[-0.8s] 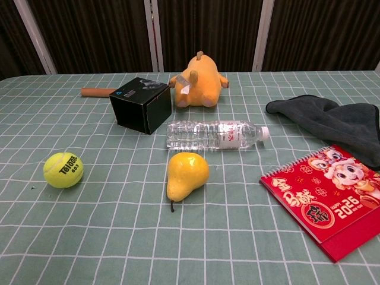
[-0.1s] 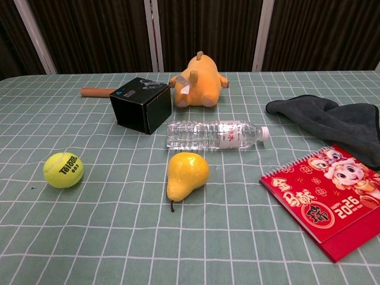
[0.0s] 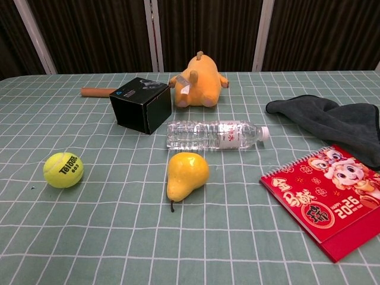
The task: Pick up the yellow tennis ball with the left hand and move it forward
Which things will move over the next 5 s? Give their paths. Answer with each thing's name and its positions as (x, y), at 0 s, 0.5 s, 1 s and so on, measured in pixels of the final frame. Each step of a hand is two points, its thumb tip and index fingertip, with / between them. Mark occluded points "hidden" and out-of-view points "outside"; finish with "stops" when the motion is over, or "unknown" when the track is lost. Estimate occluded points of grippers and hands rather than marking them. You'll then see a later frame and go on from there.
yellow tennis ball: (64, 170) (64, 170) (69, 168) (80, 157) (92, 144) (102, 135) (109, 125) (119, 118) (122, 115) hidden hidden
left robot hand: outside (32, 207)/(6, 204) (46, 208)/(23, 204) (61, 198)/(49, 192) (70, 184)/(65, 176) (79, 173)/(78, 162) (94, 161)/(99, 148) (109, 153)/(114, 139) (115, 146)/(122, 131) (115, 141)/(126, 123) (112, 140)/(123, 122)

